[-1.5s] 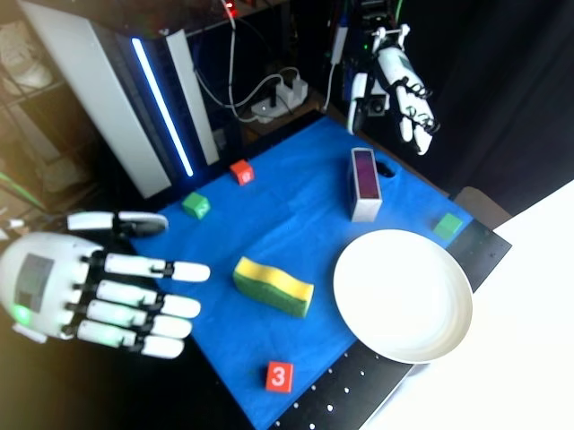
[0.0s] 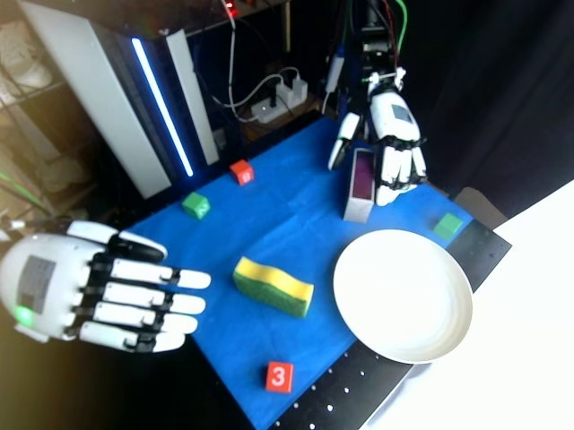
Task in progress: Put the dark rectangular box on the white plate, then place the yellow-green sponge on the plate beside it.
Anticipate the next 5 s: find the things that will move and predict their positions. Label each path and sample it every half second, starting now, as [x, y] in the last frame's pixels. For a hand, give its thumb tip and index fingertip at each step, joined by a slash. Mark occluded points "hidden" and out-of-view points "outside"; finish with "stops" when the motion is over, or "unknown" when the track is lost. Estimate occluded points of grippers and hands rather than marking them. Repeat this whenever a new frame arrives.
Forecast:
dark purple rectangular box: [361, 185] [362, 172] [390, 184] [411, 240] [421, 274] [416, 286] stops
left robot hand: [164, 256]/[210, 280] [166, 257]/[211, 281] [169, 258]/[215, 281] [174, 260]/[218, 282] [176, 261]/[220, 283] [178, 259]/[222, 281] [188, 245]/[235, 274] [208, 222]/[260, 260] [257, 219]/[320, 262] [270, 239]/[334, 288] [271, 242]/[330, 287]
right robot hand: [331, 168]/[381, 203] [350, 156]/[374, 184] [379, 160]/[406, 191] [398, 222]/[443, 251] [409, 257]/[464, 297] [402, 253]/[467, 310] [382, 214]/[460, 260] [349, 153]/[432, 170] [337, 128]/[412, 136] [332, 131]/[403, 140] [331, 132]/[399, 140]

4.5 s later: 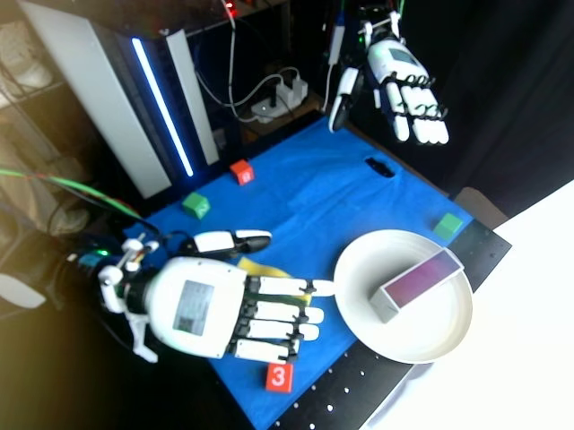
yellow-green sponge: [274, 287] [273, 287] [270, 286] [273, 282] [308, 266] [344, 250] [372, 239] [373, 251] [374, 263] [375, 270] [375, 270]
left robot hand: [270, 239]/[334, 288] [271, 242]/[330, 287] [267, 254]/[318, 282] [269, 266]/[315, 267] [308, 244]/[354, 235] [347, 221]/[393, 204] [376, 201]/[426, 178] [361, 189]/[434, 174] [346, 177]/[442, 171] [294, 172]/[388, 174] [185, 176]/[240, 186]
right robot hand: [332, 131]/[403, 140] [331, 132]/[399, 140] [331, 131]/[399, 139] [325, 127]/[393, 137] [326, 128]/[393, 139] [327, 129]/[393, 140] [329, 129]/[394, 140] [331, 125]/[398, 133] [333, 120]/[402, 125] [331, 109]/[403, 110] [324, 90]/[401, 82]

